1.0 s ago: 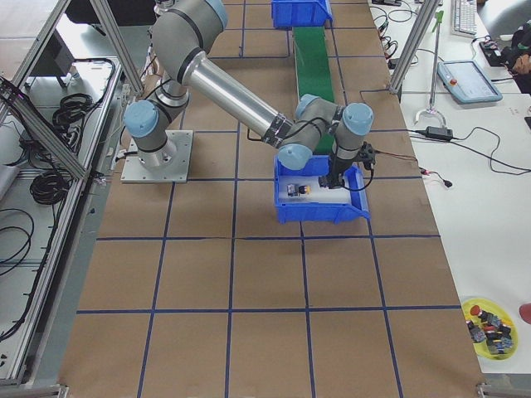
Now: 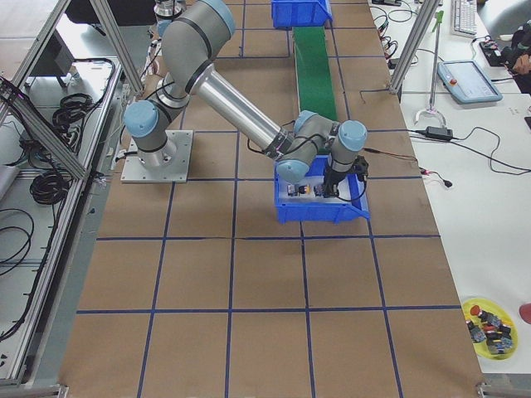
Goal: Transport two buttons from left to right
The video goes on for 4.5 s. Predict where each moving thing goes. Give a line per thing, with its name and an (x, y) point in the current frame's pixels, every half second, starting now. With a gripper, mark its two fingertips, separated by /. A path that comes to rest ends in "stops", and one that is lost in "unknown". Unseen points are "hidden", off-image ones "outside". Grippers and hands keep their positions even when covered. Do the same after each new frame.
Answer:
robot's right gripper: (325, 187)/(327, 196) (327, 179)/(330, 199) (328, 165)/(332, 186) (325, 110)/(325, 130) (304, 49)/(309, 68) (279, 52)/(283, 70) stops

